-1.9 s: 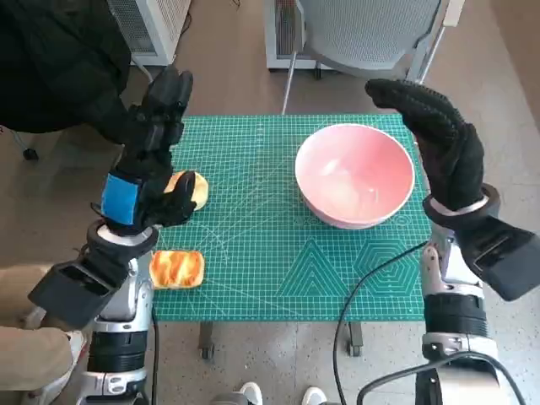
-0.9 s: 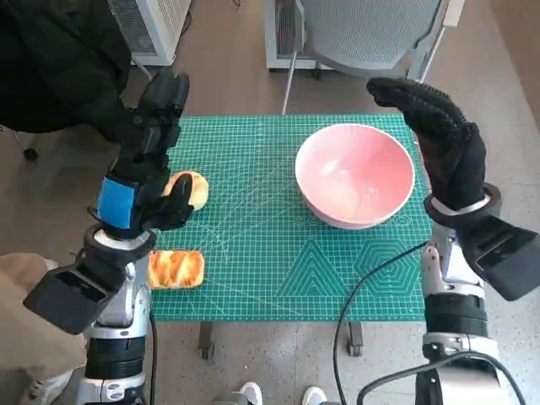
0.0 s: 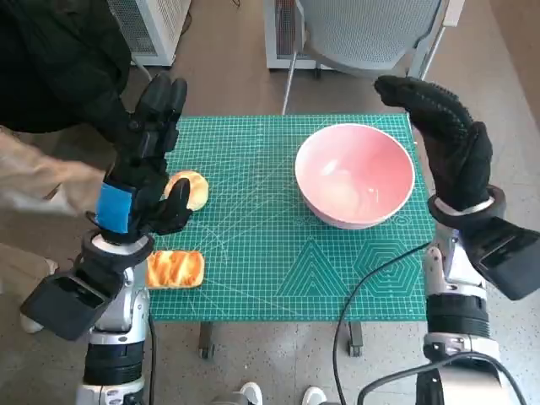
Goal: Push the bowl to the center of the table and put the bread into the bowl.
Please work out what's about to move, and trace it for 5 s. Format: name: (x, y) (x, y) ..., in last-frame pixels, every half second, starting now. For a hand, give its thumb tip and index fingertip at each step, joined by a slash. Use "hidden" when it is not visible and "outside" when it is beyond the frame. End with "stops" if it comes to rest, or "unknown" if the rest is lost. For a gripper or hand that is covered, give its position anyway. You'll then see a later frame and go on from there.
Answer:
left robot hand: (183, 181)/(180, 81) (182, 183)/(179, 84) (180, 184)/(177, 85) (178, 184)/(174, 85) (172, 186)/(167, 89) (165, 191)/(160, 93) (160, 194)/(153, 98) (157, 195)/(149, 102) (155, 198)/(146, 106) (153, 201)/(144, 109) (149, 201)/(140, 110)
right robot hand: (480, 124)/(379, 82) (499, 106)/(405, 72) (503, 86)/(420, 65) (486, 73)/(420, 66) (471, 79)/(420, 78) (466, 85)/(418, 87) (464, 90)/(418, 94) (469, 95)/(424, 100) (472, 105)/(427, 110) (462, 115)/(419, 120) (448, 119)/(407, 124)

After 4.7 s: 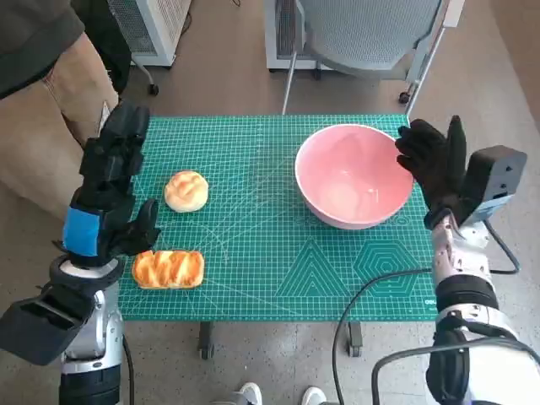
pink bowl: (354, 176) (348, 175) (337, 171) (328, 167) (322, 165) (318, 164) stops
left robot hand: (152, 202)/(143, 110) (148, 201)/(138, 111) (145, 202)/(136, 113) (144, 204)/(134, 114) (143, 206)/(133, 117) (141, 208)/(132, 119) (146, 206)/(136, 118) (146, 206)/(137, 118) (142, 208)/(134, 118) (138, 211)/(128, 119) (136, 213)/(126, 117)
right robot hand: (456, 118)/(414, 123) (442, 120)/(402, 125) (430, 121)/(391, 126) (418, 123)/(379, 128) (428, 115)/(388, 120) (445, 105)/(402, 110) (464, 85)/(418, 89) (461, 90)/(418, 96) (447, 97)/(406, 104) (432, 102)/(393, 109) (414, 105)/(376, 114)

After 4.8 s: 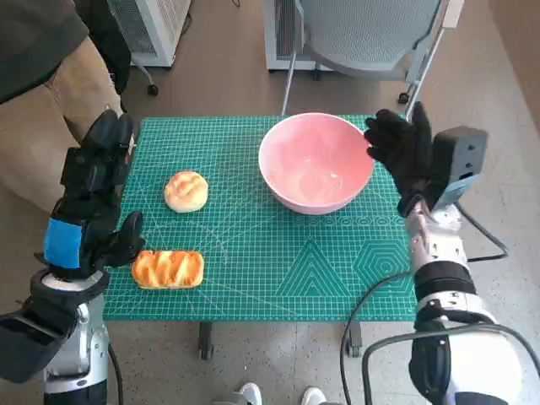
left robot hand: (136, 213)/(127, 117) (135, 213)/(124, 117) (135, 213)/(123, 117) (138, 212)/(123, 117) (139, 211)/(125, 116) (141, 210)/(127, 116) (144, 209)/(131, 119) (148, 205)/(133, 114) (158, 200)/(140, 108) (162, 201)/(145, 108) (161, 261)/(155, 170)
right robot hand: (418, 105)/(380, 113) (407, 105)/(371, 115) (397, 107)/(362, 117) (384, 110)/(349, 120) (372, 112)/(339, 122) (370, 111)/(336, 122) (405, 89)/(362, 94) (437, 72)/(378, 68) (465, 71)/(391, 57) (497, 92)/(389, 68) (500, 99)/(388, 74)

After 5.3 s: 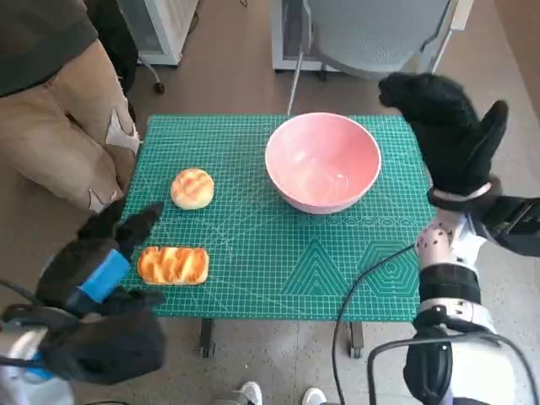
rectangular bread loaf: (173, 266) (171, 268) (170, 269) (170, 269) (170, 269) (170, 269) hidden hidden (170, 254) (170, 257) (171, 261)
left robot hand: (161, 297)/(160, 207) (162, 296)/(165, 214) (163, 294)/(168, 219) (166, 288)/(169, 216) (168, 283)/(171, 214) (172, 280)/(176, 216) (180, 285)/(184, 223) (185, 289)/(187, 228) (181, 282)/(185, 227) stops
right robot hand: (502, 104)/(388, 78) (495, 102)/(384, 79) (490, 101)/(381, 80) (490, 102)/(381, 81) (491, 102)/(381, 82) (492, 102)/(381, 81) (493, 101)/(381, 80) (492, 100)/(380, 80) (490, 100)/(378, 81) stops
human hand on the left: outside outside outside outside outside outside (8, 131)/(4, 140) (49, 103)/(47, 114) (84, 82)/(84, 93) (88, 80)/(88, 90) (84, 78)/(86, 88)
human hand on the right: outside outside outside outside outside (121, 42)/(128, 53) (147, 42)/(154, 53) (194, 31)/(200, 41) (221, 20)/(226, 29) (220, 15)/(225, 24) (210, 11)/(214, 21)

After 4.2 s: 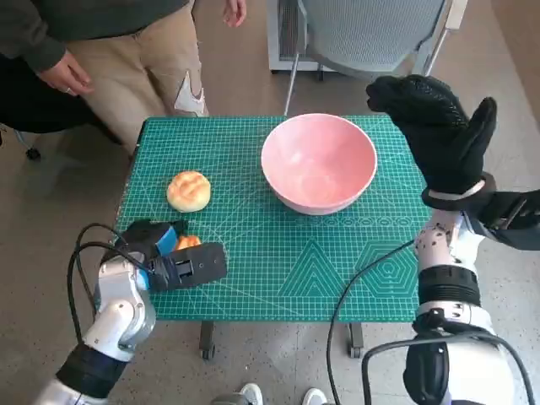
rectangular bread loaf: (170, 254) (170, 258) (171, 262) (177, 236) (186, 188) (201, 148) (238, 140) (274, 132) (292, 133) (303, 137) (306, 147)
left robot hand: (178, 277)/(185, 225) (178, 281)/(187, 228) (177, 285)/(188, 232) (182, 260)/(195, 202) (191, 215)/(204, 151) (206, 178)/(220, 109) (242, 169)/(261, 105) (279, 160)/(301, 101) (295, 160)/(316, 104) (304, 163)/(324, 107) (304, 167)/(326, 108)
right robot hand: (489, 100)/(377, 81) (488, 99)/(376, 81) (486, 99)/(375, 81) (485, 101)/(375, 83) (485, 104)/(375, 86) (486, 108)/(375, 89) (488, 114)/(378, 93) (491, 121)/(380, 98) (496, 124)/(383, 98) (496, 129)/(385, 103) (494, 130)/(384, 104)
human hand on the left: (89, 80)/(89, 91) (86, 79)/(87, 89) (83, 78)/(85, 87) (86, 74)/(88, 82) (92, 67)/(94, 76) (99, 61)/(100, 71) (107, 60)/(108, 69) (116, 58)/(116, 68) (118, 53)/(119, 62) (122, 49)/(123, 59) (122, 48)/(124, 59)
human hand on the right: (226, 17)/(231, 26) (216, 13)/(221, 23) (206, 10)/(210, 19) (211, 12)/(215, 21) (226, 17)/(230, 27) (239, 21)/(243, 31) (246, 20)/(249, 30) (252, 19)/(255, 30) (259, 19)/(262, 30) stops

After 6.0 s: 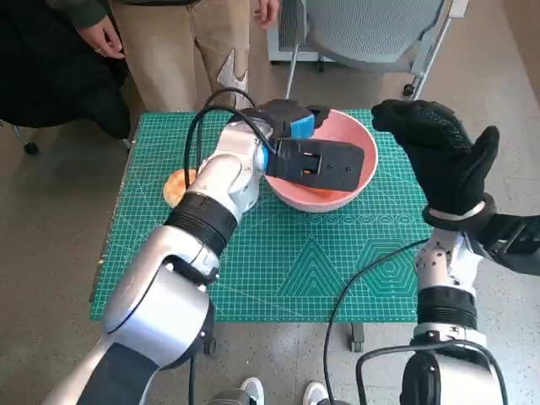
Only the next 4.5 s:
rectangular bread loaf: (310, 171) (306, 171) (313, 164) (319, 162) stops
left robot hand: (297, 174)/(327, 111) (269, 145)/(293, 80) (200, 112)/(227, 37) (165, 126)/(187, 49) (165, 150)/(180, 76) (170, 175)/(179, 104) (179, 193)/(181, 125) (185, 200)/(186, 135) (190, 207)/(192, 144) (188, 218)/(194, 158)
right robot hand: (492, 129)/(381, 104) (481, 129)/(374, 106) (468, 120)/(361, 101) (457, 117)/(351, 102) (458, 116)/(352, 101) (463, 115)/(355, 99) (467, 114)/(359, 97) (471, 112)/(360, 96) stops
human hand on the left: (121, 47)/(122, 57) (114, 47)/(116, 57) (112, 37)/(111, 47) (122, 42)/(119, 51) (113, 44)/(112, 52) (99, 44)/(100, 52) (75, 52)/(76, 60) (38, 70)/(38, 78) outside outside
human hand on the right: (262, 17)/(263, 28) (257, 17)/(258, 27) (259, 17)/(259, 27) (265, 19)/(267, 28) (261, 21)/(264, 31) (253, 24)/(256, 34) (235, 30)/(239, 40) (190, 48)/(195, 57) (120, 71)/(129, 76) (76, 100)/(88, 98)

